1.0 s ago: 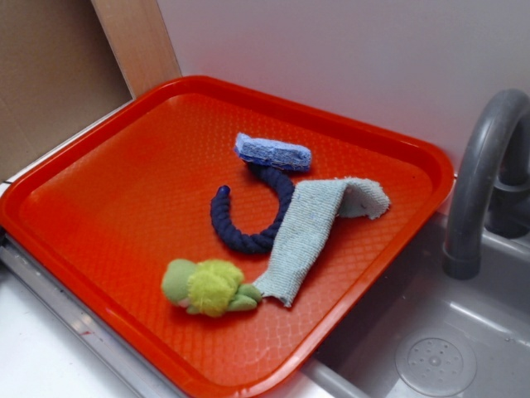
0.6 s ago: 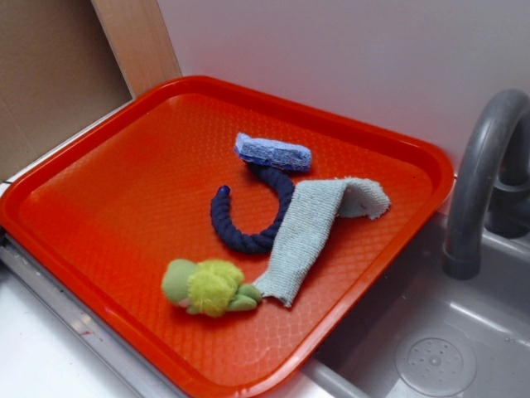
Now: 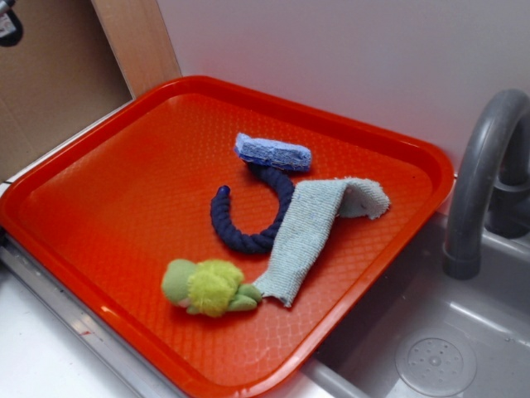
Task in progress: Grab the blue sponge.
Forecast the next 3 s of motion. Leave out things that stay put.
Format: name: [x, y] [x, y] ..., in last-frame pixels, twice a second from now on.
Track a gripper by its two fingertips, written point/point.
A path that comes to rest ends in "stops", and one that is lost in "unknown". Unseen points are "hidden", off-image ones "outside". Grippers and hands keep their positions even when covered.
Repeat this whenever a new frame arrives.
blue sponge: [273, 153] [273, 153] [273, 153] [273, 153] [273, 152] [265, 154] [243, 163]
robot's right gripper: outside/[15, 37] [93, 61]/[94, 71] [171, 115]/[181, 130] [223, 134]/[234, 150] [266, 153]/[274, 168] [275, 161]/[280, 175] [207, 127]/[215, 145]

